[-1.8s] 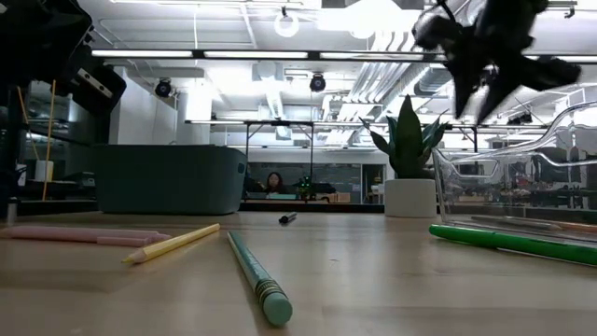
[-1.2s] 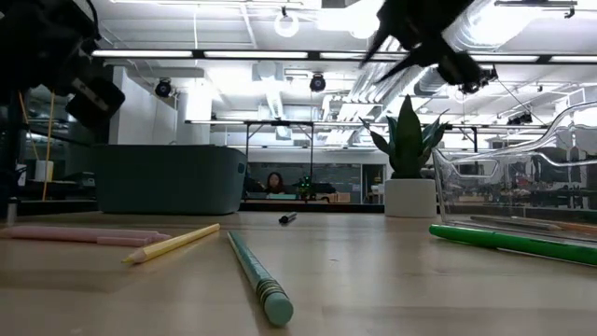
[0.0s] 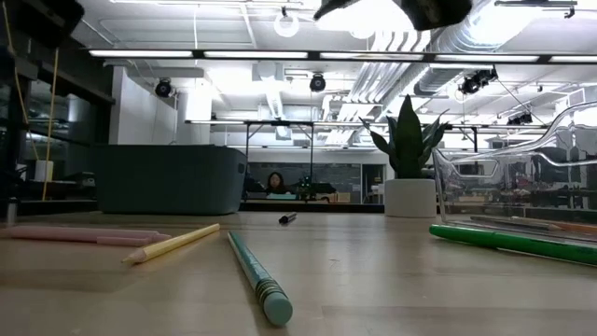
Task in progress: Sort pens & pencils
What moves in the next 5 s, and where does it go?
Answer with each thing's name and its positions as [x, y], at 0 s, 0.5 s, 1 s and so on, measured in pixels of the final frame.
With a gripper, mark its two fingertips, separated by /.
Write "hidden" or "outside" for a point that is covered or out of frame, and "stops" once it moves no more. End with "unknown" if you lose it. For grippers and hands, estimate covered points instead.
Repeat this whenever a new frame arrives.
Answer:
robot's left gripper: outside outside outside outside outside [138, 35]/[138, 35] [205, 79]/[207, 65] [210, 98]/[215, 91] [175, 129]/[179, 127] [187, 157]/[193, 156] [218, 192]/[225, 191]
robot's right gripper: outside/[317, 15] outside outside outside outside outside outside outside outside outside outside

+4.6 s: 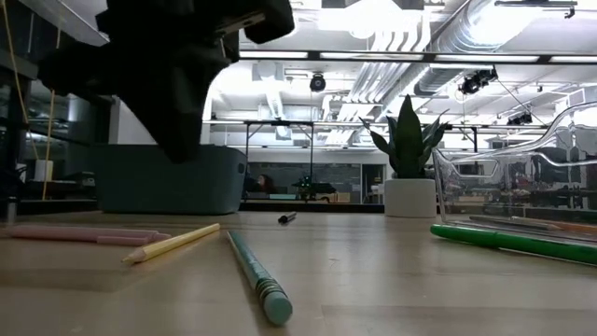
robot's left gripper: [191, 161]/[197, 159] [216, 194]/[223, 193] [206, 199]/[212, 198] [198, 199]/[204, 198] [201, 199]/[207, 198] [201, 199]/[208, 198] [170, 203]/[202, 202] [200, 200]/[224, 198] [193, 218]/[216, 218] [181, 224]/[203, 225] [186, 225]/[209, 225]

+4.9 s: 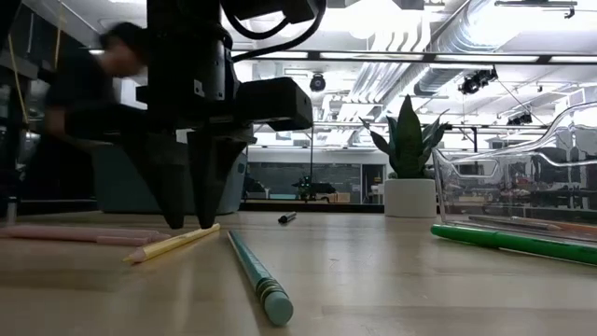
yellow pencil: [173, 243] [168, 244] [152, 243] [144, 242] [194, 217] [220, 161] [287, 69] hidden hidden hidden hidden
pink pen: [84, 235] [80, 235] [70, 235] [62, 234] stops
robot's left gripper: [186, 225]/[209, 225] [170, 233]/[193, 234] [168, 237]/[187, 238] [183, 237]/[184, 237] [227, 209]/[230, 209] [249, 154]/[254, 154] [316, 38]/[321, 36] outside outside outside outside

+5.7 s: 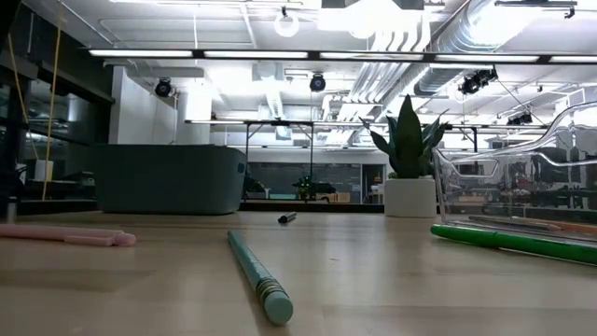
yellow pencil: hidden hidden hidden hidden hidden [516, 6] [562, 73] [569, 114] [536, 200] [524, 216] [524, 216]
robot's left gripper: outside outside outside outside outside outside outside outside outside outside [207, 77]/[196, 59]
robot's right gripper: outside outside outside outside outside outside [522, 43]/[522, 43] [538, 101]/[538, 101] [511, 105]/[514, 113] [495, 92]/[497, 102] [482, 41]/[482, 56]

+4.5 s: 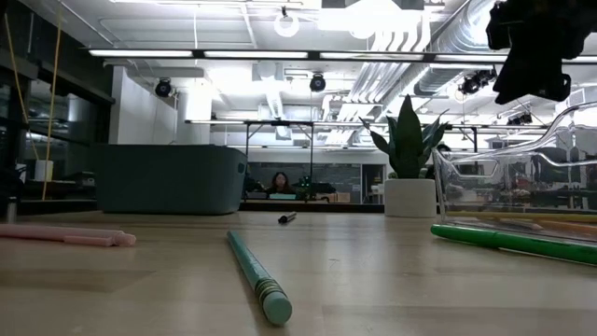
robot's left gripper: outside [207, 77]/[196, 59] [213, 106]/[223, 85] [206, 130]/[242, 113] [232, 202]/[284, 187] [216, 222]/[270, 213] [210, 222]/[261, 215] [206, 230]/[255, 225] [213, 229]/[263, 224] [222, 228]/[268, 223] [214, 227]/[259, 225]
robot's right gripper: [495, 92]/[497, 102] [482, 41]/[482, 56] [480, 20]/[479, 36] [488, 15]/[485, 31] [493, 6]/[486, 23] outside/[491, 6] outside/[491, 1] stops

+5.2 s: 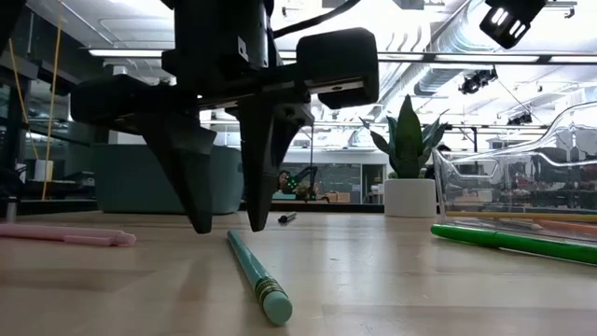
teal pencil with eraser: [257, 277] [253, 277] [214, 276] [132, 266] [131, 265] [131, 264] [211, 169] [291, 70] [338, 5] hidden hidden
robot's left gripper: [212, 227]/[257, 225] [212, 227]/[257, 225] [223, 254]/[270, 252] [196, 241]/[239, 245] [198, 241]/[238, 244] [211, 242]/[216, 242] [242, 196]/[244, 196] [323, 50]/[324, 49] outside outside outside
robot's right gripper: outside/[490, 1] outside/[491, 1] outside/[490, 0] outside outside outside outside outside outside outside outside

